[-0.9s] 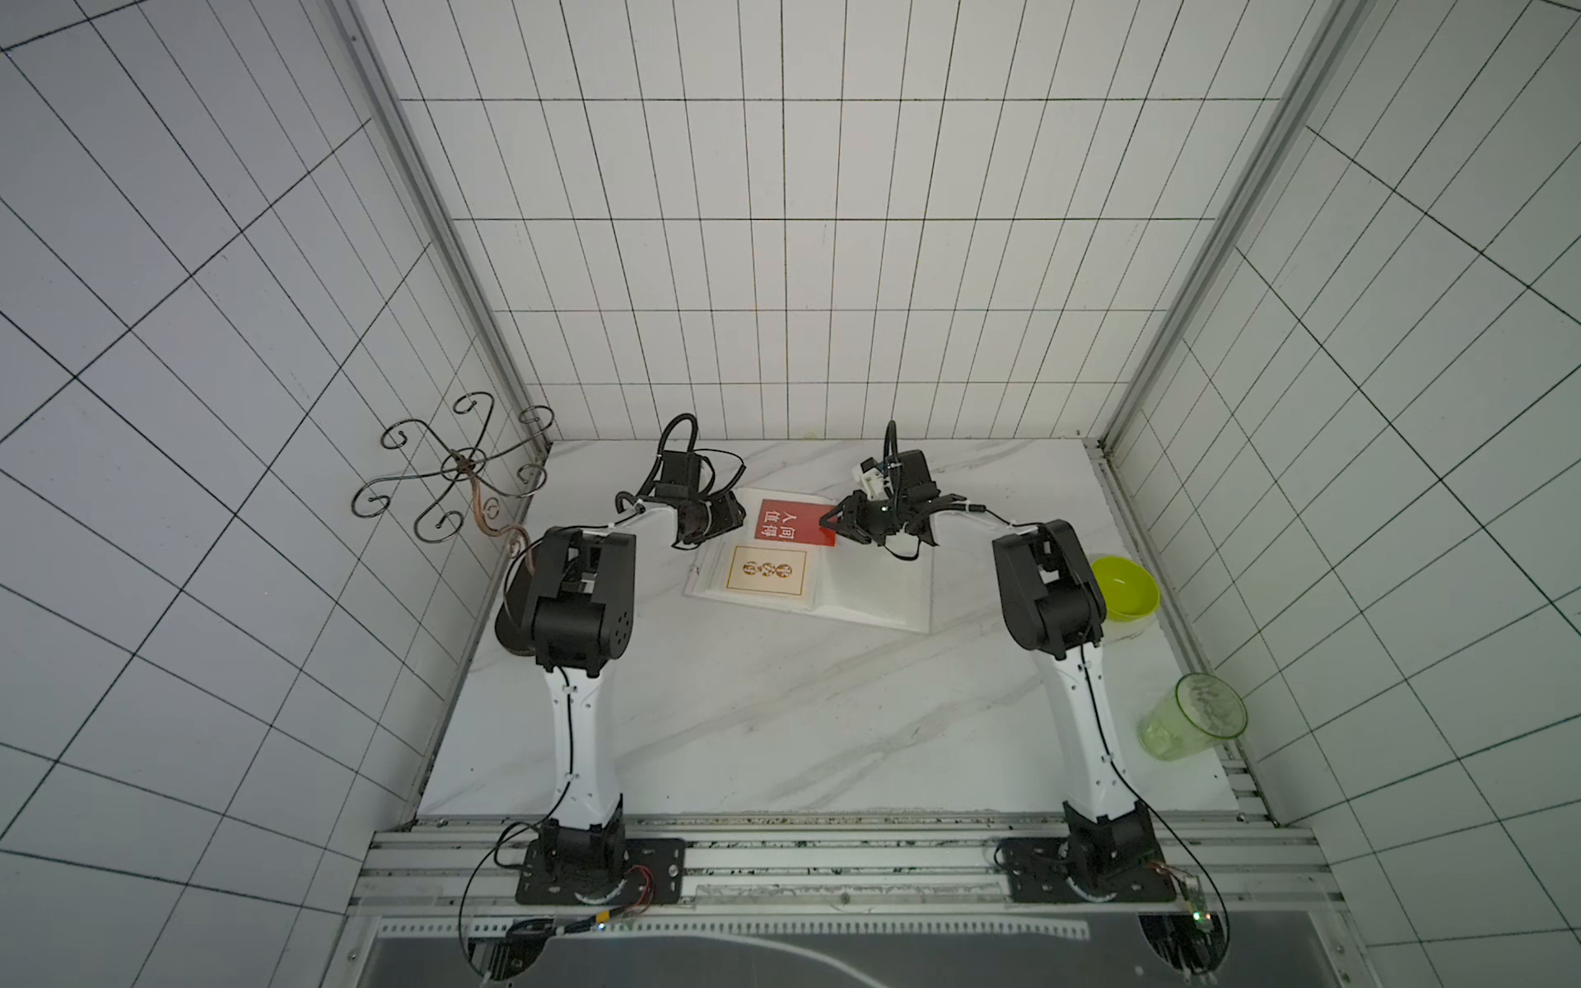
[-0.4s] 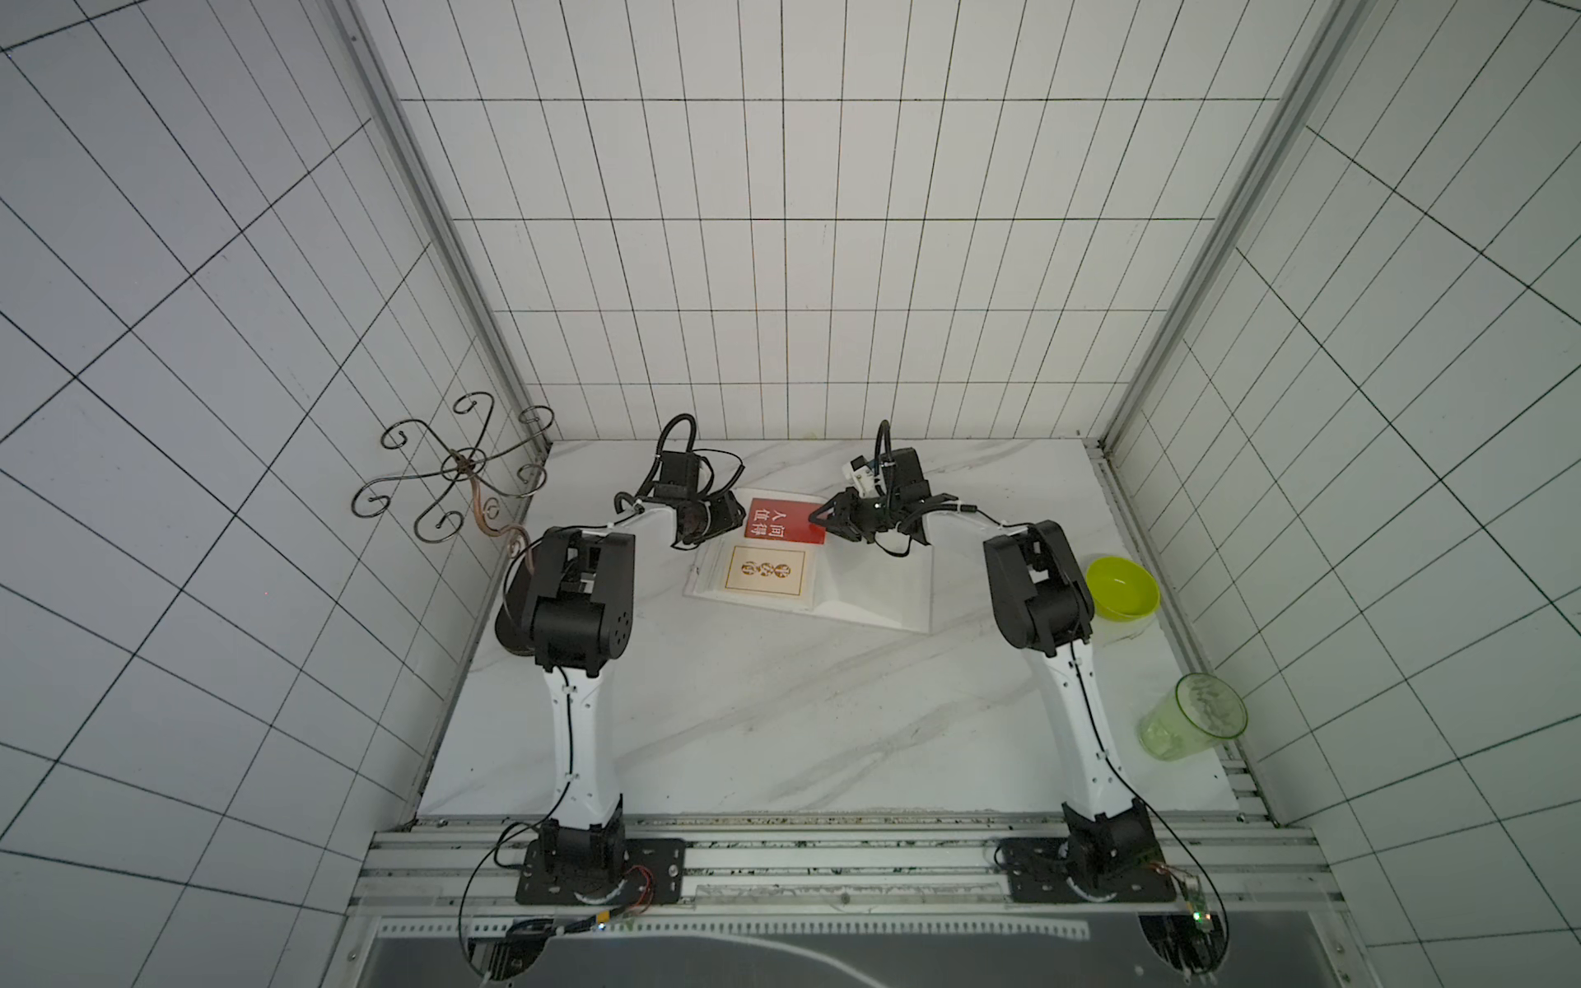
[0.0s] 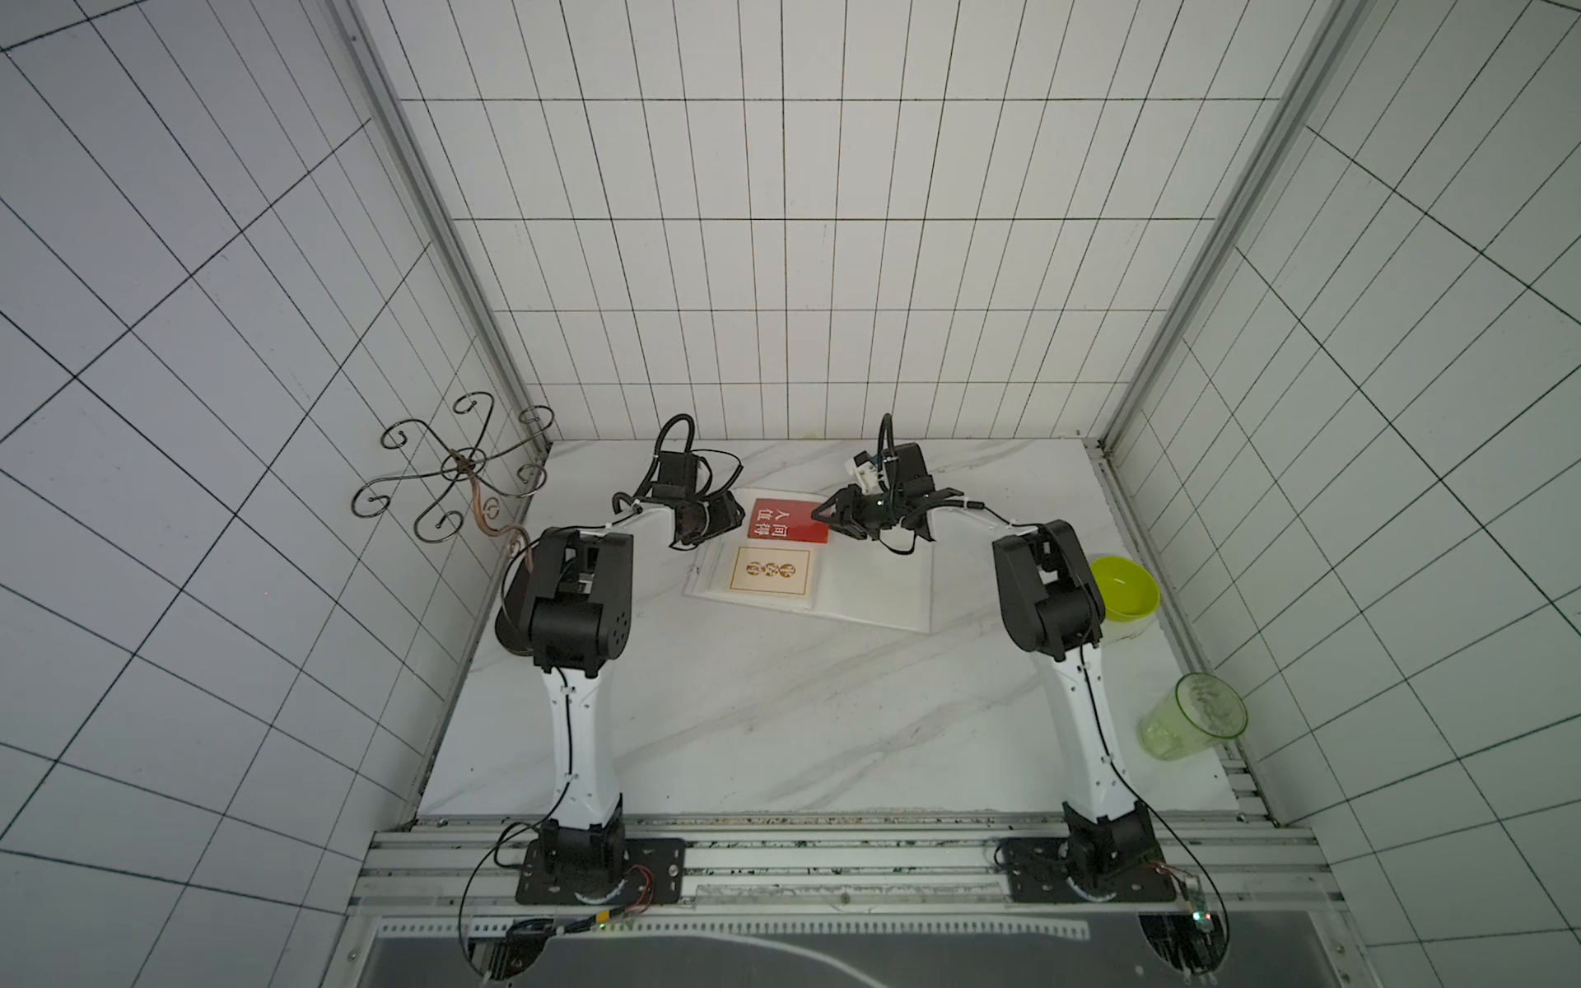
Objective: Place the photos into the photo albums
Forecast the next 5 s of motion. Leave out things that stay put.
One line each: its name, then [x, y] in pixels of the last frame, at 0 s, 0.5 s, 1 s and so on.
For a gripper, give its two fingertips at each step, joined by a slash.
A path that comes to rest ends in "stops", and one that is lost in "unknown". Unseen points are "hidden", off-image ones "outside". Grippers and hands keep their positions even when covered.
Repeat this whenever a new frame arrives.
photo album: [815, 561] [798, 557] [793, 556] [795, 556] [798, 556] [800, 556] [808, 553] [813, 546] [857, 553] [854, 569] [852, 578]
red photo card: [790, 521] [765, 521] [758, 521] [761, 521] [763, 521] [766, 521] [773, 521] [778, 514] hidden hidden hidden
robot's left gripper: [718, 526]/[743, 515] [691, 534]/[720, 520] [667, 532]/[702, 518] [677, 549]/[710, 534] [681, 545]/[705, 525] [686, 548]/[704, 527] [694, 545]/[708, 526] [704, 518]/[716, 501] [833, 503]/[846, 495] [856, 536]/[871, 525] [714, 495]/[755, 494]
robot's right gripper: [813, 513]/[822, 520] [868, 506]/[880, 512] [891, 549]/[906, 555] [893, 558]/[907, 564] [896, 559]/[909, 565] [897, 561]/[909, 567] [897, 561]/[909, 567] [897, 562]/[908, 568] [897, 565]/[908, 570] [936, 555]/[954, 561] [1000, 518]/[1021, 523]

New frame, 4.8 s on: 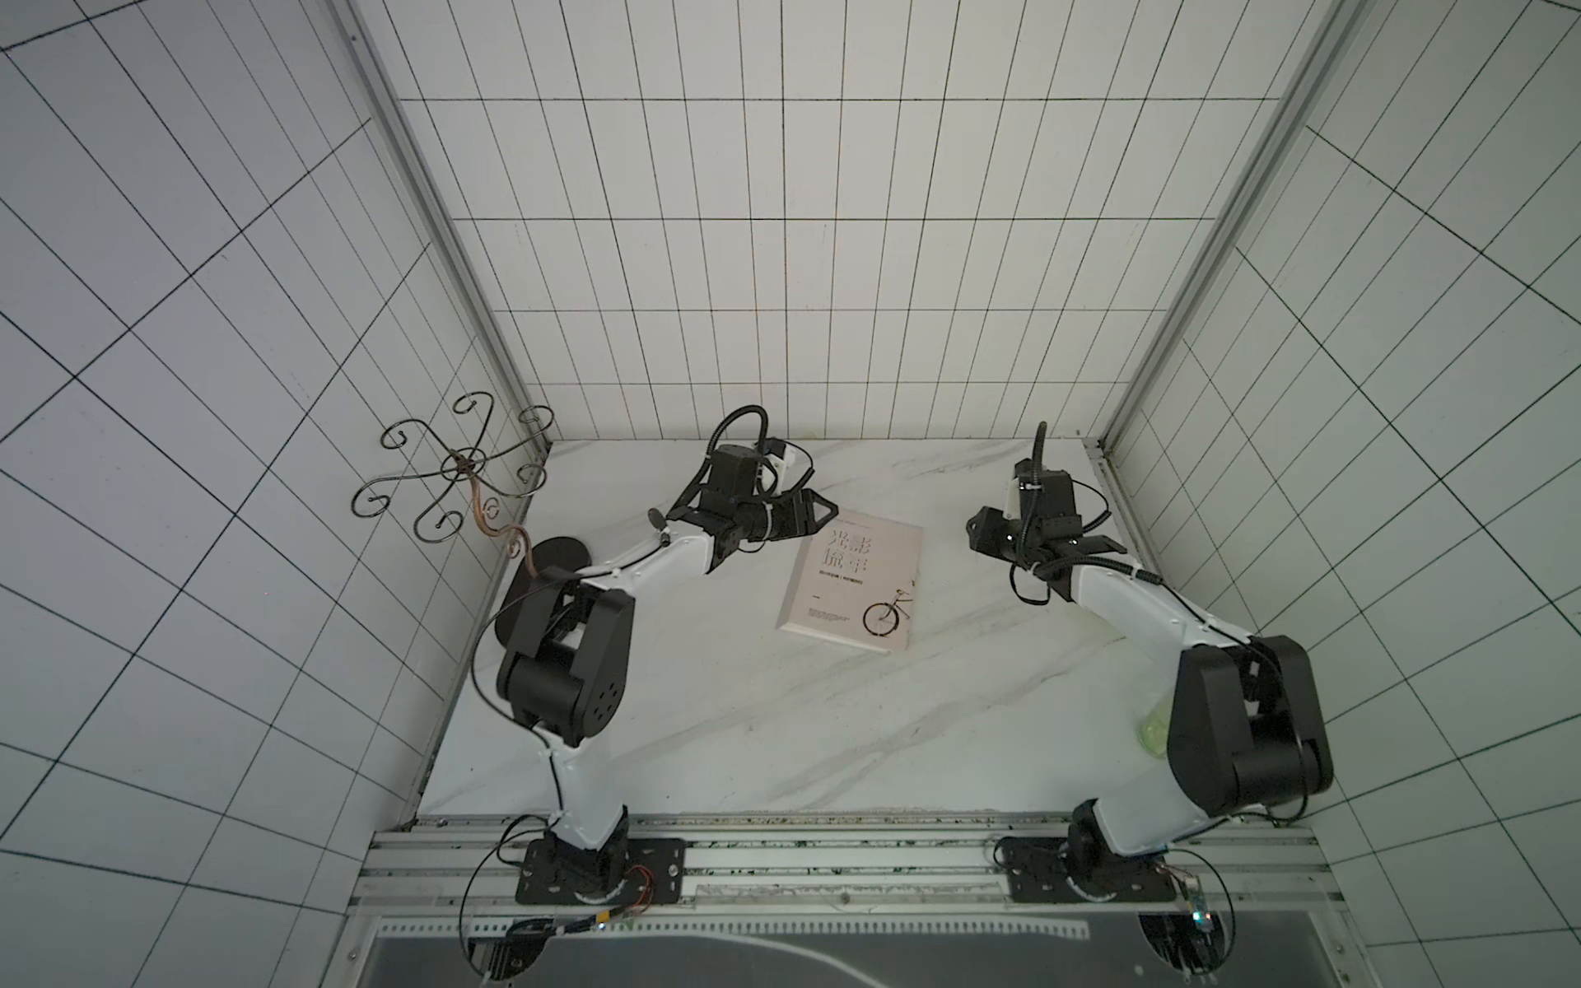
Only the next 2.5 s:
robot's left gripper: [810, 515]/[836, 510] [629, 560]/[673, 552] [631, 572]/[676, 570] [601, 563]/[647, 558] [608, 560]/[666, 558] [619, 555]/[677, 554]
robot's right gripper: [970, 525]/[990, 531] [1013, 538]/[1034, 540] [1019, 571]/[1041, 571] [1034, 567]/[1076, 571] stops

